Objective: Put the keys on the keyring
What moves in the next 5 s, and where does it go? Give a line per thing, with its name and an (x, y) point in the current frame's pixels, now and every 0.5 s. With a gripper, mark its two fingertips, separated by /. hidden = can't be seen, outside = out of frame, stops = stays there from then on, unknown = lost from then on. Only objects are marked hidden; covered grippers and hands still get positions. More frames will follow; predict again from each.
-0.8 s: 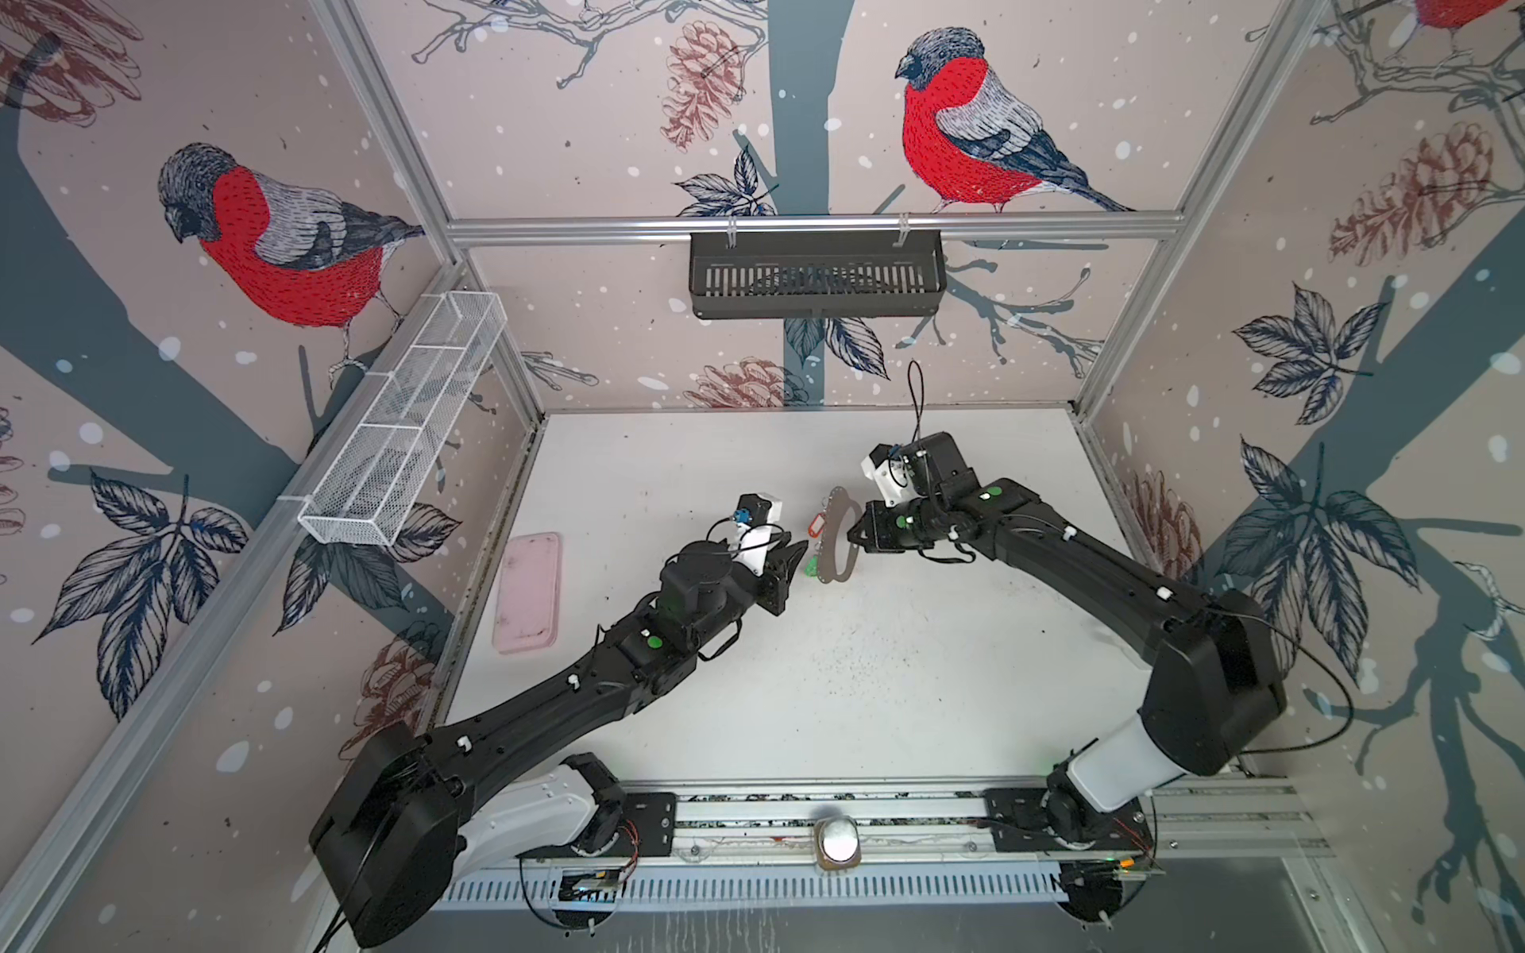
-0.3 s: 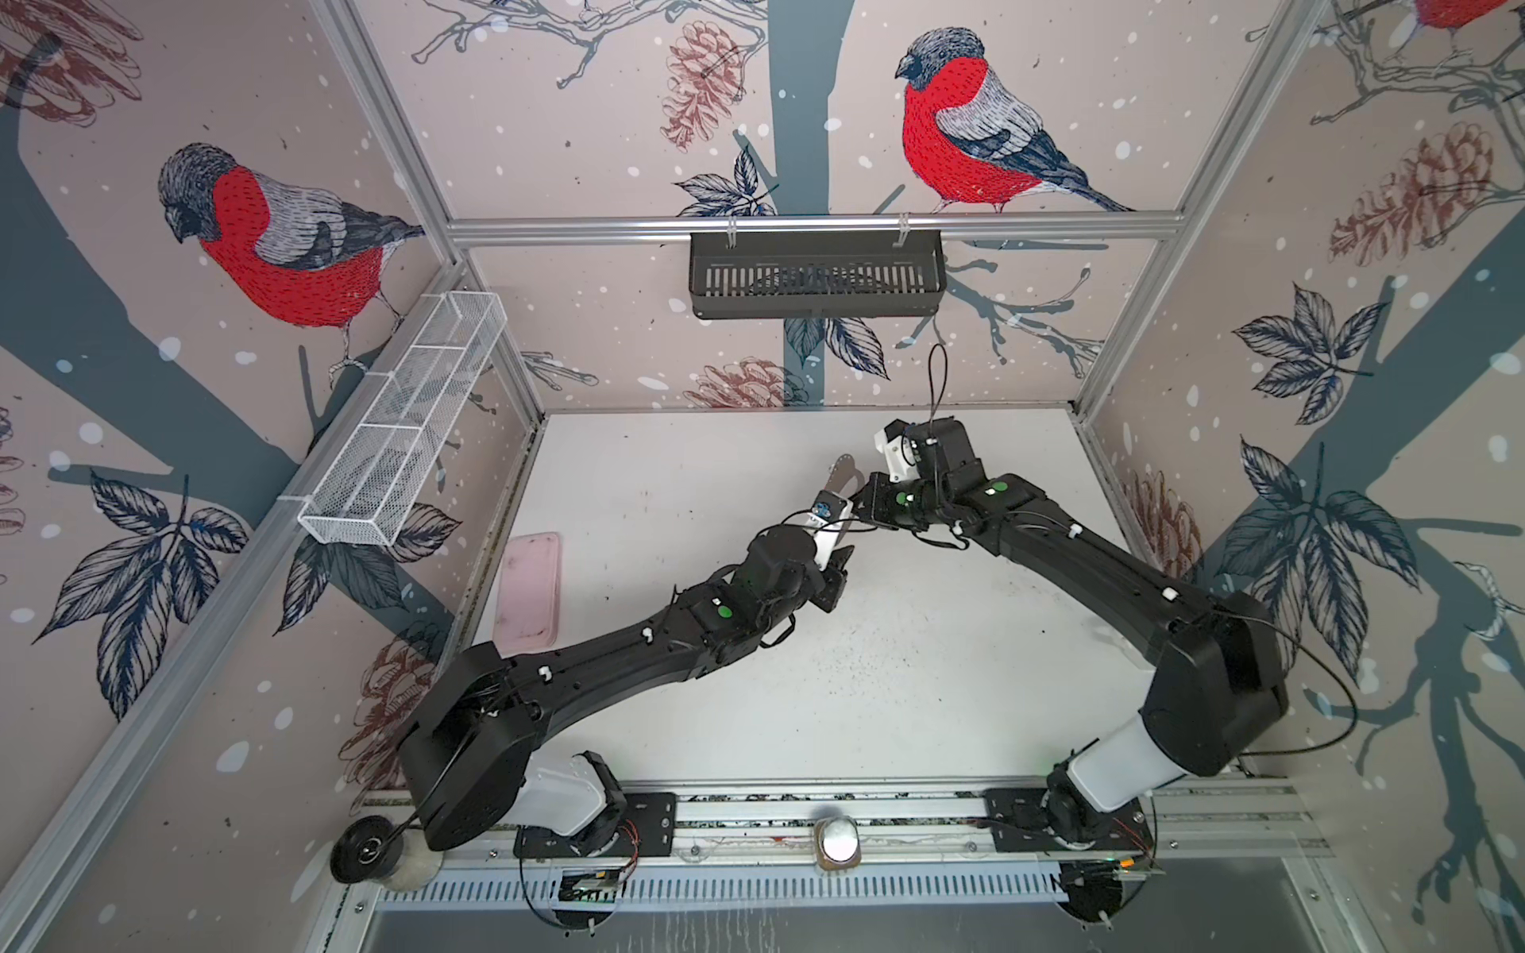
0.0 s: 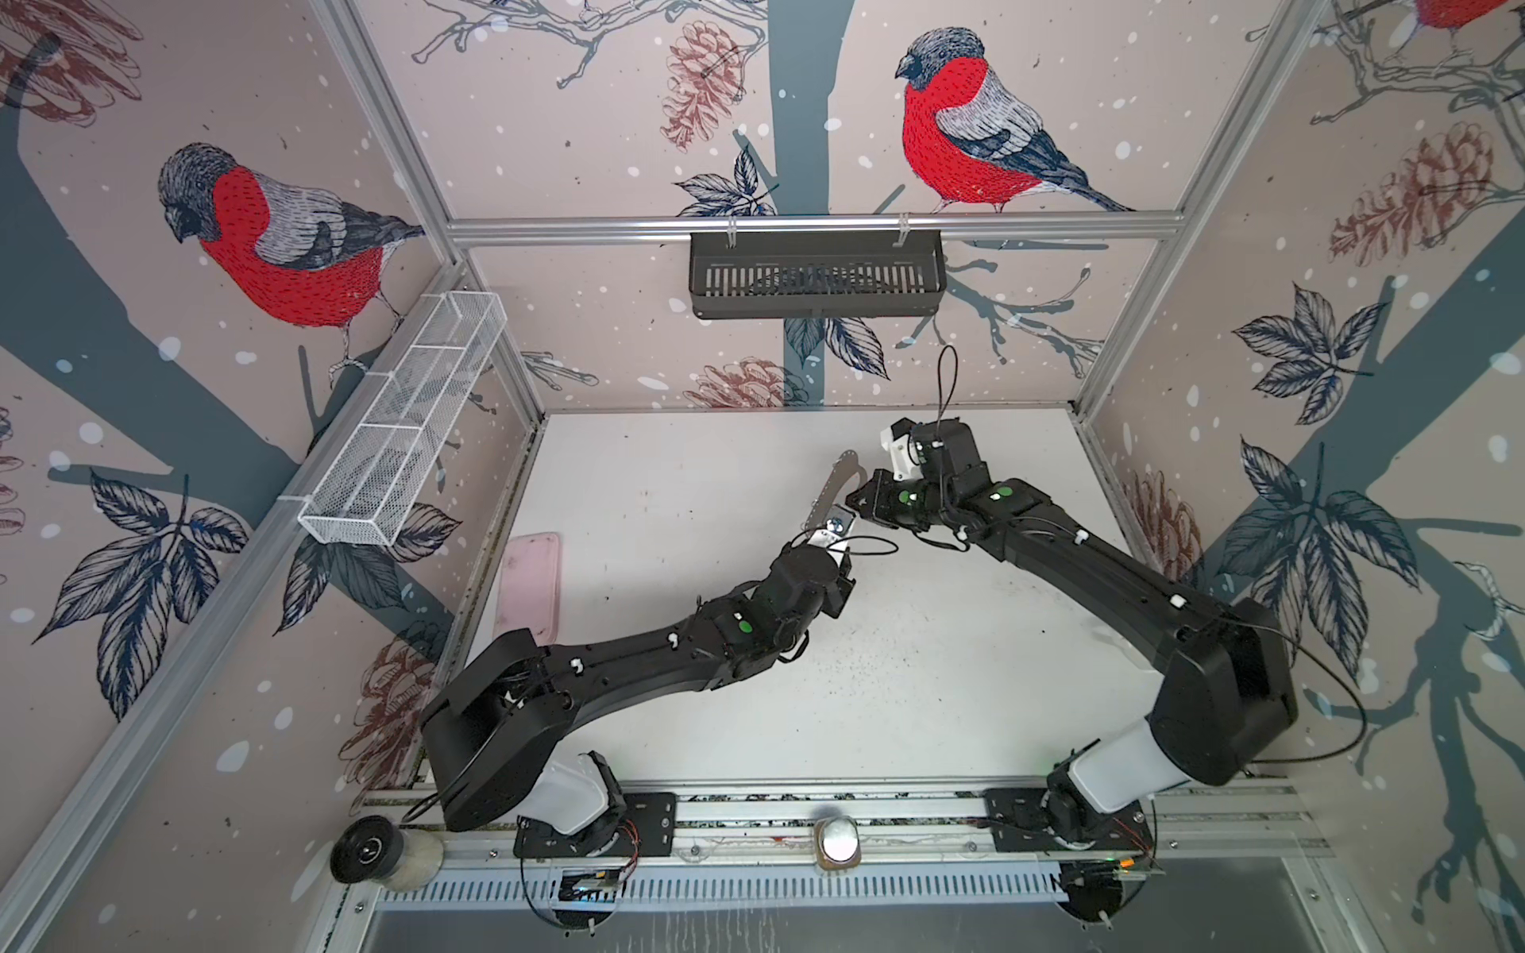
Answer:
large gray metal keyring: (834, 491) (832, 498) (839, 502) (846, 507) (836, 541) (811, 609) (801, 636) (800, 636) (790, 630) (769, 617) (751, 603)
key with red tag: hidden (841, 500) (848, 498) (853, 493) (851, 509) (847, 564) (839, 586) (836, 586) (830, 588) (812, 588) (792, 582)
key with green tag: hidden hidden hidden hidden hidden (810, 655) (810, 655) (810, 655) (803, 651) (788, 641) (775, 631)
robot's left gripper: (831, 541)/(847, 549) (836, 537)/(850, 546) (843, 540)/(843, 540) (846, 536)/(846, 536) (840, 528)/(841, 529) (831, 524)/(832, 525) (787, 551)/(802, 557) (782, 600)/(807, 608) (776, 610)/(800, 616) (740, 586)/(764, 589) (727, 571)/(750, 574)
robot's right gripper: (849, 498)/(849, 498) (847, 502)/(848, 502) (850, 504)/(850, 505) (843, 502)/(853, 506) (863, 484)/(878, 491) (909, 482)/(926, 489) (915, 500)/(933, 506) (906, 525)/(924, 531) (882, 554)/(901, 559) (876, 558)/(896, 561) (859, 563)/(879, 565)

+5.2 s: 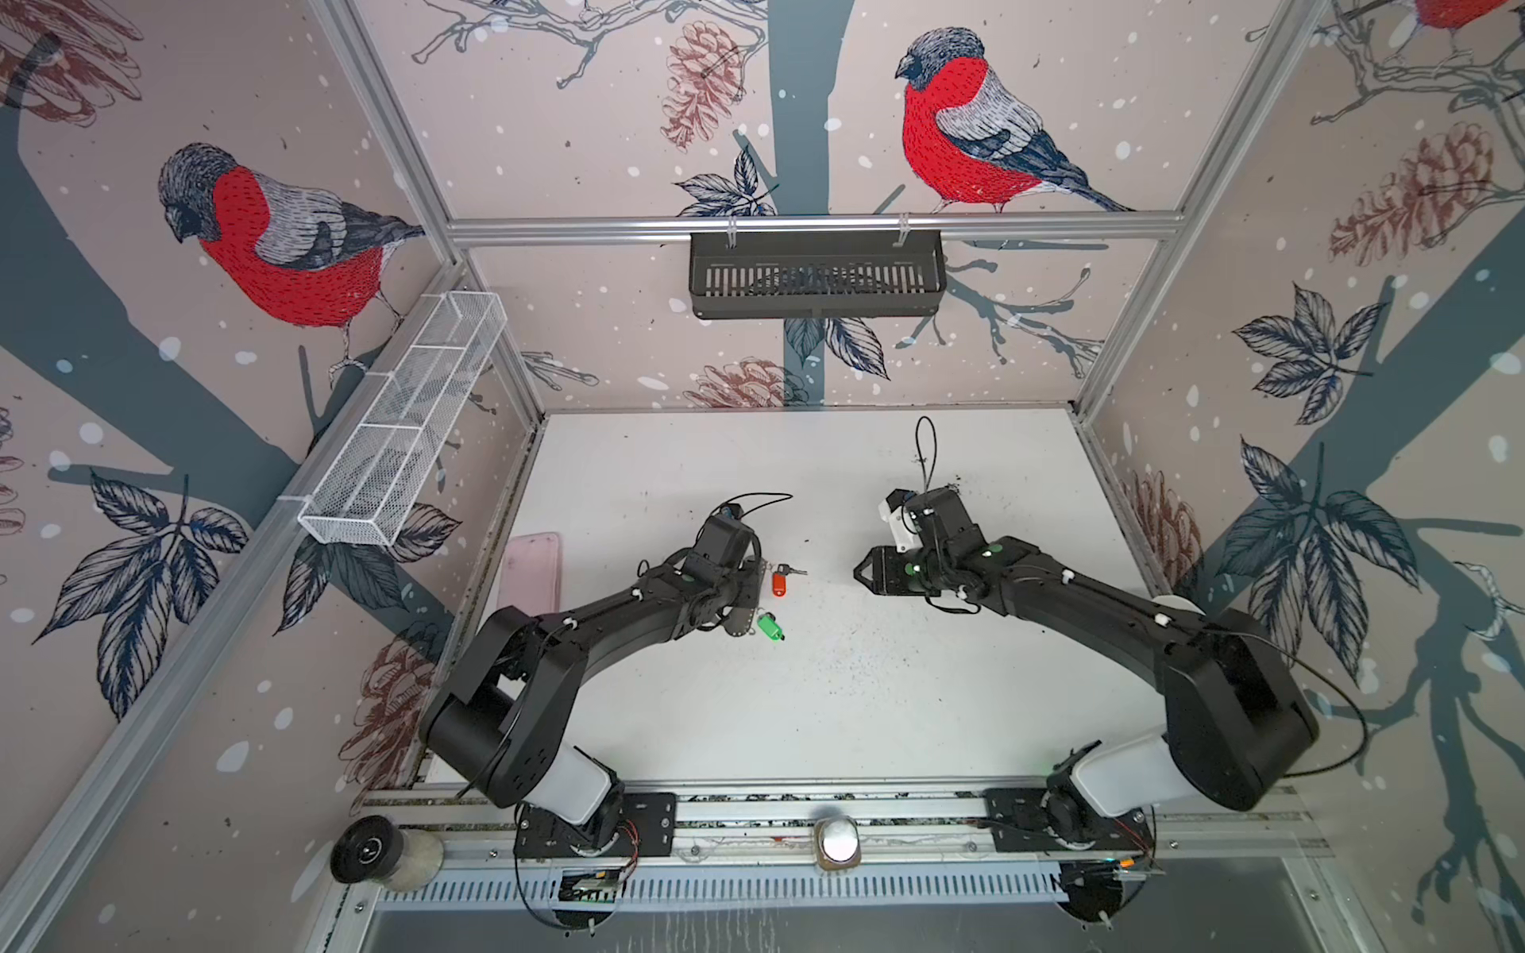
robot's left gripper: (731, 574)/(755, 576) (722, 618)/(746, 618) (717, 586)/(740, 582) (709, 554)/(733, 552) (674, 489)/(719, 486) (625, 367)/(697, 364) (551, 444)/(615, 429) (555, 539)/(614, 520) (566, 552)/(625, 537) stops
robot's right gripper: (854, 569)/(873, 570) (852, 564)/(871, 566) (862, 561)/(881, 563) (870, 555)/(889, 558) (916, 519)/(941, 523) (975, 423)/(1032, 432) (1061, 440)/(1126, 464) (1072, 486)/(1134, 512) (1056, 500)/(1116, 522) (1035, 522)/(1091, 541) (995, 538)/(1050, 542)

